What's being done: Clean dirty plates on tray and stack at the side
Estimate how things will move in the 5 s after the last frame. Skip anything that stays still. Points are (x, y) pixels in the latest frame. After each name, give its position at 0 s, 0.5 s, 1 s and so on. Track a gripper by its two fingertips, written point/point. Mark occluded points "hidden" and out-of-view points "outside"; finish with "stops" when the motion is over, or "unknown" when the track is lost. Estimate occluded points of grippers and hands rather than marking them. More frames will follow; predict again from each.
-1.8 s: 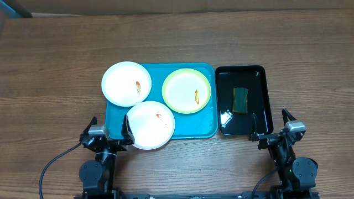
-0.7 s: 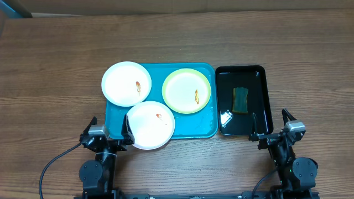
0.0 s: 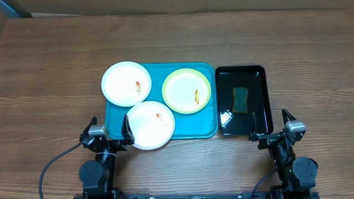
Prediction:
robot's left gripper: (97, 118)/(125, 116) (97, 118)/(125, 116) (97, 118)/(125, 116) (97, 118)/(125, 116) (97, 118)/(125, 116) (99, 109)/(129, 112) (110, 75)/(138, 71) (152, 89)/(158, 88) (156, 92)/(166, 91) (161, 89)/(168, 89) (163, 91)/(170, 91)

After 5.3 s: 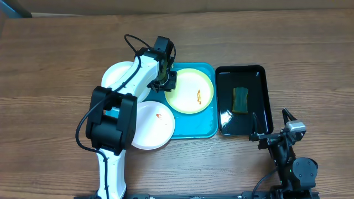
yellow-green plate: (189, 91) (190, 91) (183, 88) stops
robot's left gripper: (165, 88)/(169, 89) (167, 91)/(167, 91) (159, 90)/(159, 90) (157, 90)/(161, 90) (157, 90)/(162, 90) (156, 90)/(162, 89) (156, 90)/(162, 90) (156, 90)/(162, 89) (155, 90)/(164, 89) stops
robot's right gripper: (254, 114)/(283, 110) (266, 112)/(297, 111) (259, 86)/(289, 90) (243, 97)/(261, 101) (237, 110)/(241, 110) (237, 104)/(245, 105) (237, 96)/(240, 97) (235, 96)/(243, 97) (235, 98)/(247, 100) (232, 104)/(246, 105) (233, 101)/(246, 103)

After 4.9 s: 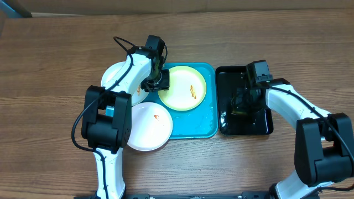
green and yellow sponge: (240, 102) (241, 102) (249, 99) (249, 96) (244, 93) (231, 80) (214, 67) (201, 84) (199, 88) (197, 90) (192, 89)
robot's left gripper: (156, 90)/(167, 89) (157, 90)/(166, 89) (161, 87)/(162, 87) (161, 88)/(162, 88) (163, 90)/(163, 90) stops
robot's right gripper: (233, 101)/(246, 103) (240, 105)/(241, 105) (249, 100)/(249, 100) (247, 96)/(247, 96) (245, 96)/(246, 96) (243, 89)/(243, 89) (212, 68)/(212, 68) (201, 80)/(201, 80) (201, 86)/(207, 84) (203, 88)/(203, 88) (191, 90)/(191, 90)

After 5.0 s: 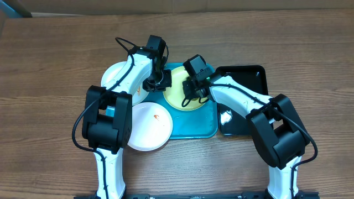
yellow-green plate: (187, 88) (187, 88) (187, 88) (187, 88) (187, 88) (188, 79) (190, 64) (205, 62) (224, 66) (236, 67) (207, 66)
green and yellow sponge: (192, 89) (202, 69) (232, 88) (244, 101) (244, 100) (244, 100) (244, 100) (244, 100) hidden hidden hidden
robot's left gripper: (164, 90)/(164, 90) (164, 90)/(164, 90) (161, 90)/(167, 89) (160, 90)/(168, 89) (160, 89)/(171, 89) (168, 90)/(168, 90) (161, 66)/(161, 66) (180, 59)/(180, 59) (202, 61)/(202, 61) (224, 60)/(224, 60) (218, 68)/(218, 68)
robot's right gripper: (191, 90)/(191, 90) (200, 70)/(200, 70) (241, 92)/(242, 92) (238, 102)/(250, 103) (259, 64)/(285, 71) (280, 63)/(305, 76) stops

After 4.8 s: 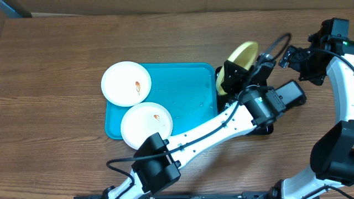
yellow-green plate: (237, 68) (162, 62) (82, 64) (64, 89) (65, 92) stops
pinkish-white plate with red smear: (147, 127) (147, 127) (147, 127) (147, 127) (147, 127) (147, 127) (147, 127) (147, 127) (147, 127) (151, 127) (162, 113)
robot's left gripper: (224, 62)/(224, 62) (178, 59)/(178, 59) (57, 77)/(57, 77) (44, 111)/(46, 107) (74, 94)/(87, 80) (130, 94)/(146, 90) (119, 117)/(138, 112) (119, 148)/(131, 140) (124, 148)/(131, 142) (132, 147)/(134, 145) (140, 135)/(140, 135)

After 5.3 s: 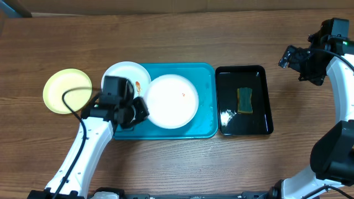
pinkish-white plate with red smear: (171, 101) (175, 100) (179, 98) (180, 98) (182, 99) stops
robot's left gripper: (148, 113)/(148, 113) (156, 99)/(156, 99) (152, 103)/(159, 101) (152, 100)/(164, 100) (157, 104)/(168, 104) stops
robot's right gripper: (280, 63)/(304, 76) (280, 63)/(304, 76) (280, 63)/(304, 76) (271, 69)/(293, 83) (245, 96)/(259, 99) (247, 110)/(247, 110) (245, 90)/(245, 90) (237, 102)/(238, 102) (240, 82)/(245, 83) (236, 96)/(245, 97) (244, 91)/(256, 93)

